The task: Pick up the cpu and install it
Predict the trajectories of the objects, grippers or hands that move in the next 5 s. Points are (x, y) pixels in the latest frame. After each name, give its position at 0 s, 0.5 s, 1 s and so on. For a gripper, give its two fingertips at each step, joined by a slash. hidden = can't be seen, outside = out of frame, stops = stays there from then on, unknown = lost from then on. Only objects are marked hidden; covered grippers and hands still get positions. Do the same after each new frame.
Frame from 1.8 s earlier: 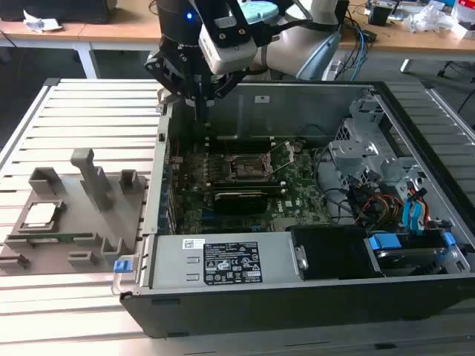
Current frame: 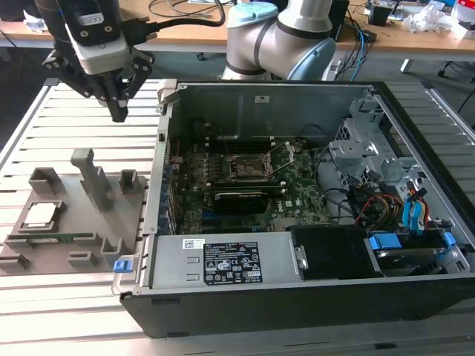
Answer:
gripper: (118, 124)/(118, 124) (102, 124)/(102, 124) (84, 124)/(84, 124) (65, 124)/(64, 124) (50, 124)/(49, 124) (31, 124)/(30, 124) (15, 124)/(15, 124) outside outside outside outside

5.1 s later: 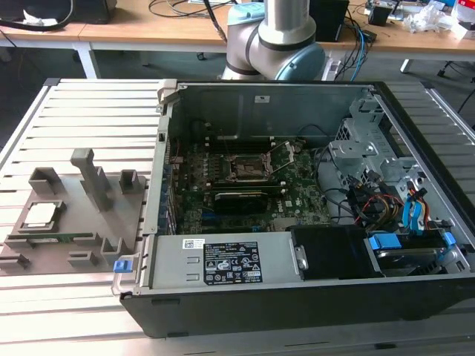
gripper: outside outside outside outside outside outside outside (4, 130)/outside (5, 132)/outside (9, 138)/outside (11, 140)/outside

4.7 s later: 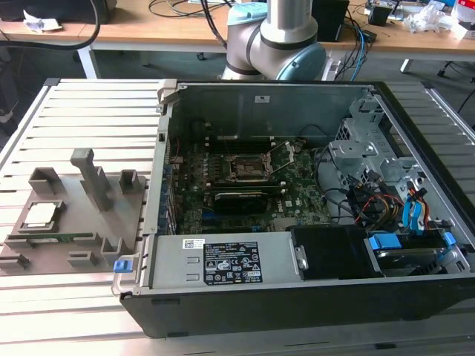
gripper: (10, 139)/outside (12, 141)/outside (13, 143)/outside (14, 144)/outside (15, 146)/outside (17, 148)/outside (19, 151)/outside (21, 155)/outside (23, 157)/outside (25, 160)/outside (26, 161)/outside

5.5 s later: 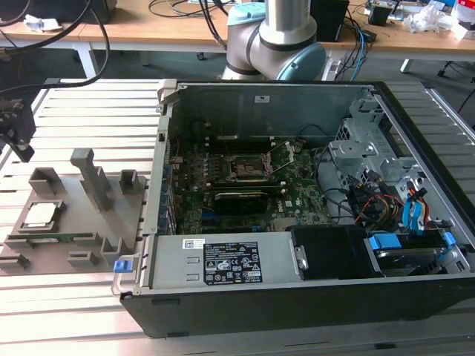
gripper: (27, 163)/outside (29, 166)/outside (30, 167)/(1, 166) (32, 169)/(3, 169) (33, 172)/(5, 171) (35, 174)/(7, 173) (37, 176)/(9, 176) (38, 178)/(10, 177) (40, 180)/(12, 180) (39, 184)/(12, 184) (39, 188)/(11, 187)

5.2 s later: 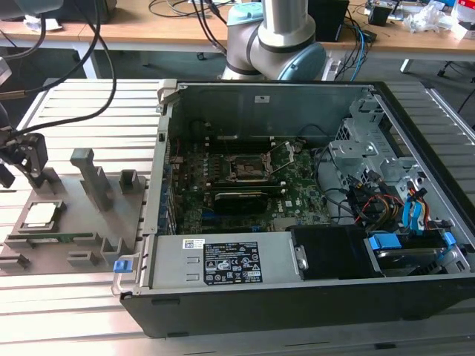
gripper: (39, 189)/(12, 188) (40, 190)/(13, 190) (41, 192)/(14, 191) (42, 193)/(15, 193) (44, 195)/(17, 195) (45, 198)/(19, 197) (45, 203)/(18, 203) (47, 205)/(19, 207) (50, 210)/(23, 212) (52, 214)/(25, 216) (52, 214)/(26, 216)

